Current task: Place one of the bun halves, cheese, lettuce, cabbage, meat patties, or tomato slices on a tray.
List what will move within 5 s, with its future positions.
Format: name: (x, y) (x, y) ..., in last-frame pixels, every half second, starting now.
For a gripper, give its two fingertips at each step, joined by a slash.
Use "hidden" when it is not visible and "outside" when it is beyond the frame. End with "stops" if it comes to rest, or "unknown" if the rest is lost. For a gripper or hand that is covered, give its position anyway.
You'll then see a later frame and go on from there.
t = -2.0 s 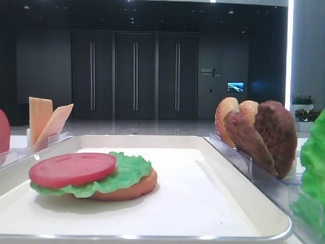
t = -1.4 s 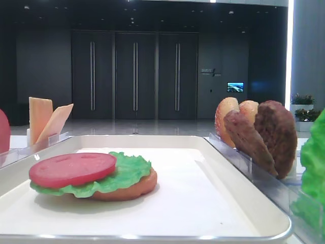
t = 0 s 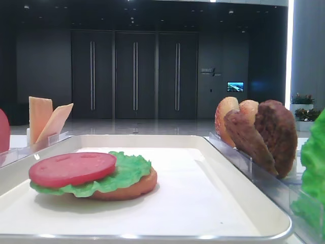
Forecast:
brown meat patty: (250, 143) (250, 143) (250, 143) (250, 143) (250, 143) (249, 143) (249, 132) (209, 100) (105, 53) (86, 73) (84, 108)
black robot gripper: outside (251, 46)/(284, 43) (210, 80)/(244, 76) (202, 103)/(244, 98) (203, 113)/(245, 106) (214, 128)/(242, 120) (229, 117)/(241, 111) (196, 80)/(209, 78) (106, 25)/(126, 31) (94, 42)/(114, 49) (95, 76)/(114, 83)

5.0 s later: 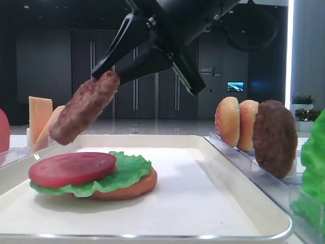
brown meat patty: (84, 108) (69, 118) (73, 129) (75, 130) (77, 147) (88, 149) (96, 157) stops
black robot gripper: (95, 76)/(114, 83) (76, 84)/(97, 90) (79, 96)/(100, 101) (81, 97)/(101, 102) (88, 113)/(108, 117) (108, 108)/(128, 126) (167, 63)/(200, 75) outside outside outside outside

